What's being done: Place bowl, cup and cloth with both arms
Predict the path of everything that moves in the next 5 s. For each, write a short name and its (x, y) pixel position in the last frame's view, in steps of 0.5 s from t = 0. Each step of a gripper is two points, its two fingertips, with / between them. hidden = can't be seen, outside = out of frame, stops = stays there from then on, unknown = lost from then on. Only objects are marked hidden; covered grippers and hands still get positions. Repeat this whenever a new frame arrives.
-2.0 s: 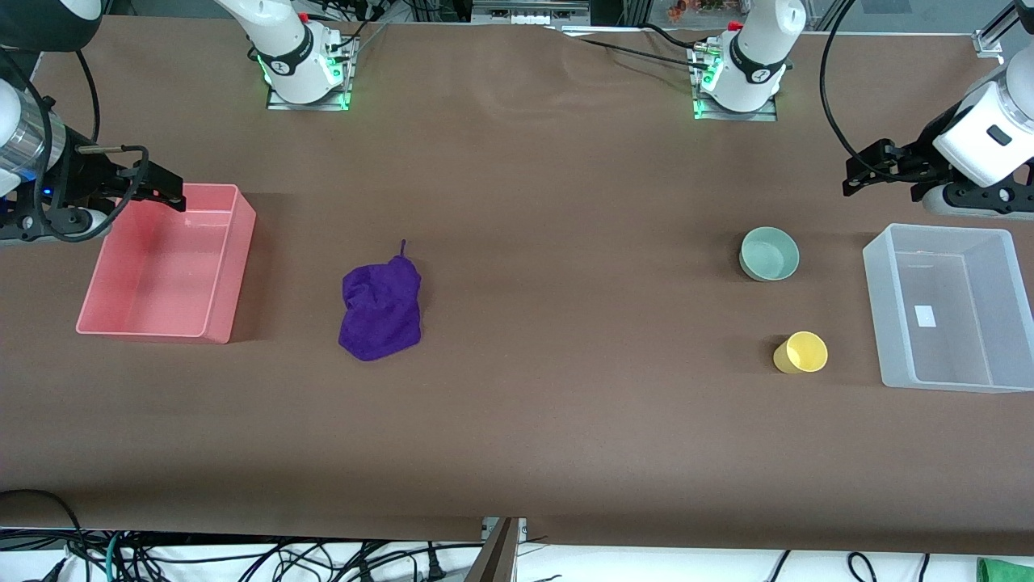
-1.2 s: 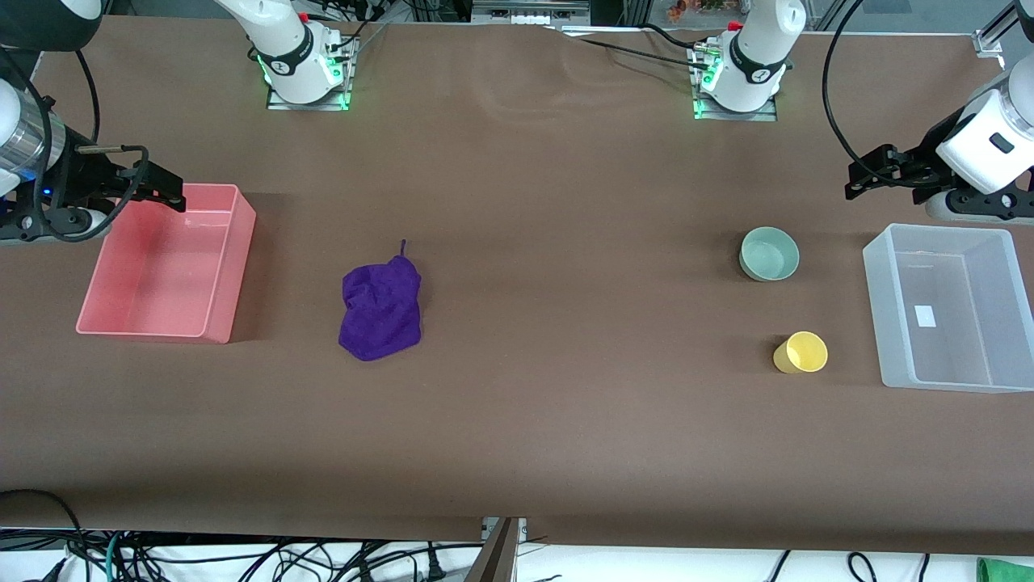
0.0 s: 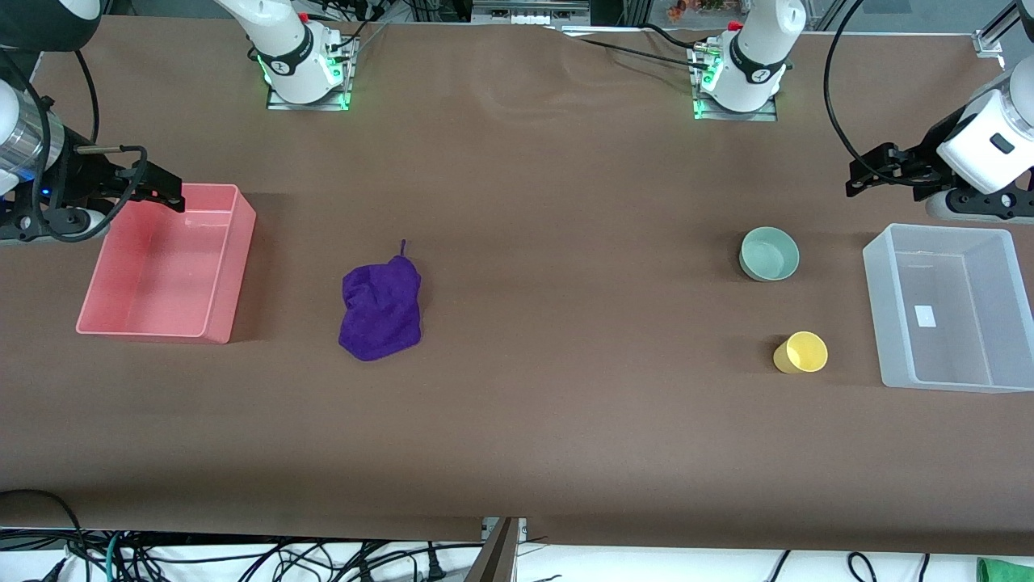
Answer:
green bowl: (769, 254) (769, 254) (769, 254) (769, 254) (768, 254) (767, 254) (803, 249) (843, 244) (909, 256) (974, 286) (956, 305)
robot's left gripper: (850, 190)/(912, 194) (860, 185)/(920, 186) (837, 175)/(894, 176) (800, 212)/(849, 216) (785, 246)/(827, 249) (772, 263)/(795, 263) (777, 266)/(779, 266) (804, 253)/(805, 254) (944, 257)/(946, 257) (996, 300)/(997, 301) (977, 315)/(979, 316)
robot's right gripper: (108, 209)/(173, 203) (107, 209)/(172, 204) (107, 209)/(173, 204) (108, 209)/(173, 203) (110, 211)/(175, 206) (163, 233)/(220, 227) (216, 241)/(270, 239) (273, 247)/(320, 250) (337, 270)/(379, 273) (362, 287)/(401, 288) (383, 292)/(395, 292)

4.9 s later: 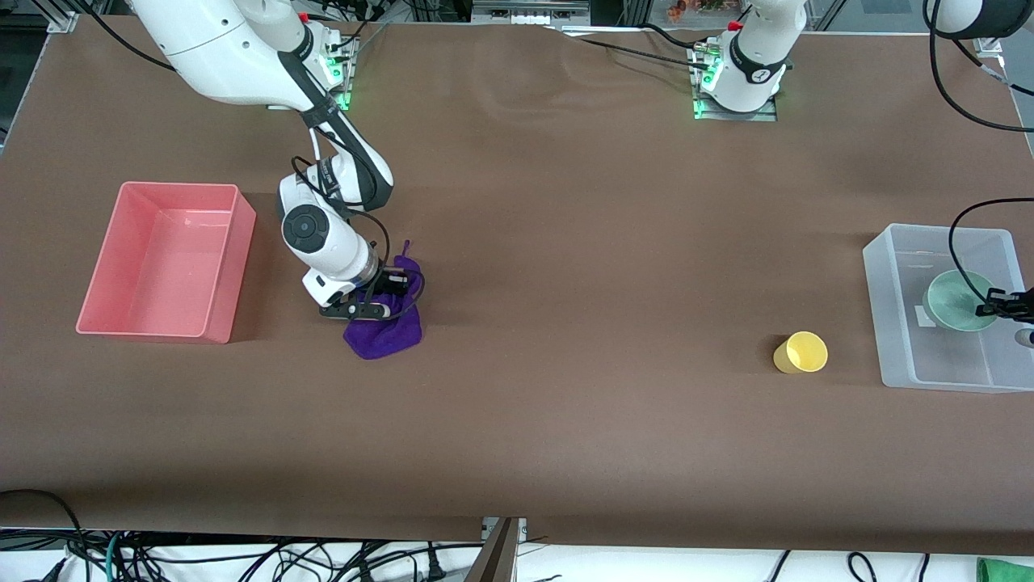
green bowl: (961, 301) (942, 315) (942, 315) (942, 315) hidden hidden hidden (942, 315) stops
yellow cup: (801, 352) (801, 352) (801, 352) (801, 352) (800, 352) (797, 352) (833, 337) (894, 313) (973, 288) (963, 296) (952, 302)
purple cloth: (385, 309) (386, 314) (273, 286) (158, 258) (140, 246) (170, 250) (178, 253) stops
robot's left gripper: (981, 311)/(982, 312) (972, 321)/(988, 327) (968, 322)/(1020, 345) (846, 335)/(890, 349) (815, 351)/(848, 361) (808, 354)/(816, 356) (824, 353)/(826, 353) (914, 315)/(915, 316) (1023, 286)/(1025, 287) (982, 292)/(988, 295) (985, 294)/(1025, 312)
robot's right gripper: (379, 290)/(399, 291) (377, 294)/(383, 295) (274, 287)/(281, 287) (126, 232)/(134, 231) (102, 219)/(109, 219) (134, 225)/(143, 224) (93, 239)/(138, 236) (115, 257)/(177, 241) (109, 250)/(175, 239) (61, 229)/(129, 222) (60, 224)/(128, 217)

